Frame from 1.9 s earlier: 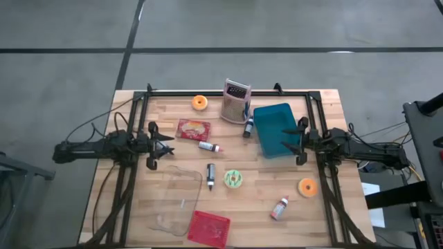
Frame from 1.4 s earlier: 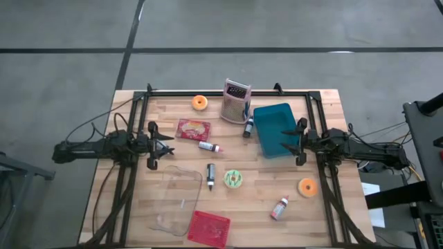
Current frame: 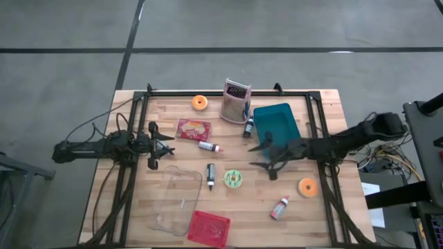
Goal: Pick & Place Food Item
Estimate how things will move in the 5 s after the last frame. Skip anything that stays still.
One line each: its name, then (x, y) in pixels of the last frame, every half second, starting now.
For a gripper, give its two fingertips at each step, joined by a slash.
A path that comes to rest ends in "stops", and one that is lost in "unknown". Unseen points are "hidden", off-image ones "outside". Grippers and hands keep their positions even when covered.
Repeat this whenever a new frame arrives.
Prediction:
green-iced donut: (233, 179) (233, 179) (233, 179) (233, 179) (233, 179) (233, 179) (233, 179) (230, 179) (225, 178) (230, 182) (242, 186)
robot's right gripper: (248, 163)/(247, 152) (234, 177)/(232, 166) (234, 178)/(233, 168) (235, 181)/(234, 171) (232, 182)/(231, 172) (231, 176)/(231, 170) (232, 174)/(232, 174) (232, 173)/(232, 173) (223, 174)/(223, 174) (226, 178)/(226, 177) (241, 181)/(241, 180)

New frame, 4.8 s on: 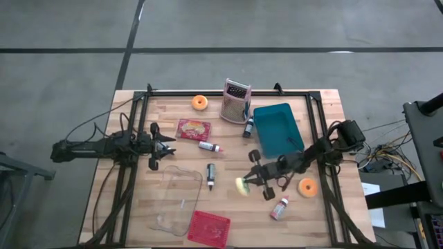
green-iced donut: (242, 186) (241, 187) (230, 202) (217, 179) (216, 162) (221, 150) (224, 148) (224, 147) (223, 147) (223, 148) (222, 150)
robot's left gripper: (176, 140)/(176, 150) (176, 140)/(176, 150) (176, 140)/(176, 150) (177, 142)/(174, 152) (189, 143)/(187, 152) (213, 147)/(213, 157) (214, 142)/(216, 152) (217, 142)/(219, 152) (220, 143)/(222, 152) (221, 148)/(221, 148) (221, 151)/(221, 151)
robot's right gripper: (241, 181)/(240, 181) (239, 182)/(239, 181) (230, 198)/(229, 198) (215, 174)/(215, 174) (217, 157)/(218, 156) (225, 145)/(225, 145) (227, 142)/(227, 142) (225, 143)/(225, 142) (224, 144)/(224, 143) (223, 144)/(224, 144) (223, 150)/(225, 147)

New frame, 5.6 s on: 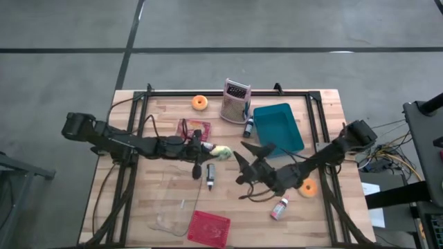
green-iced donut: (221, 153) (218, 175) (214, 197) (210, 219) (210, 223) (210, 228) (211, 226) (212, 225) (211, 230) stops
robot's left gripper: (219, 157)/(219, 157) (211, 183)/(211, 183) (203, 200)/(203, 201) (206, 219)/(206, 219) (208, 226)/(207, 227) (208, 226)/(206, 228) (211, 222)/(204, 229) (211, 222)/(204, 229) (212, 221)/(204, 229) (225, 203)/(218, 214) (208, 177)/(204, 189)
robot's right gripper: (234, 151)/(242, 142) (242, 174)/(245, 162) (257, 206)/(252, 194) (261, 203)/(256, 192) (262, 202)/(257, 191) (262, 202)/(257, 191) (262, 202)/(257, 191) (262, 202)/(257, 191) (262, 202)/(257, 191) (260, 200)/(256, 188) (256, 190)/(254, 177)

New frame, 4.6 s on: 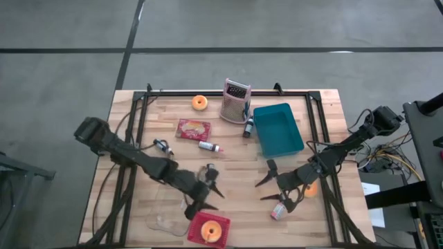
robot's left gripper: (225, 197)/(219, 208) (204, 174)/(201, 187) (199, 167)/(197, 179) stops
robot's right gripper: (260, 199)/(256, 187) (255, 186)/(254, 174) (243, 182)/(244, 171) (240, 186)/(240, 174) (247, 197)/(244, 186) (260, 207)/(257, 196) (275, 213)/(273, 201) (282, 213)/(279, 202) (285, 212)/(282, 201) (279, 214)/(277, 203) (277, 213)/(275, 205)

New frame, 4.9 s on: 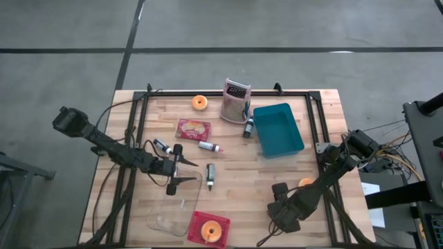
red food coloring bottle: hidden (271, 204) (262, 196) (260, 171) (271, 146) hidden (296, 136) (289, 135) (287, 138) (290, 141) (290, 141)
robot's right gripper: (278, 214)/(275, 204) (273, 209)/(272, 205) (258, 199)/(258, 195) (255, 167)/(256, 164) (267, 144)/(268, 141) (285, 138)/(286, 134) (296, 140)/(296, 137) (289, 141)/(288, 137) (286, 143)/(285, 137) (285, 143)/(283, 135) (242, 140)/(241, 131)

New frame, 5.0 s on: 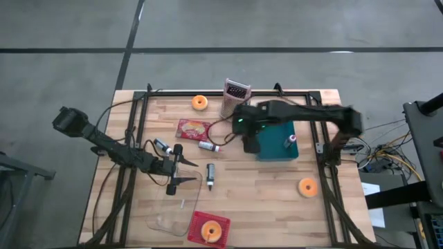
robot's left gripper: (199, 167)/(197, 179) (199, 168)/(196, 180) (199, 169)/(196, 181) (199, 169)/(197, 181) (206, 162)/(204, 173) (209, 152)/(207, 163) (213, 149)/(211, 158) (211, 142)/(210, 151) stops
robot's right gripper: (242, 140)/(241, 131) (238, 158)/(236, 148) (240, 185)/(238, 174) (241, 195)/(237, 185) (247, 186)/(244, 176) (249, 184)/(246, 173) stops

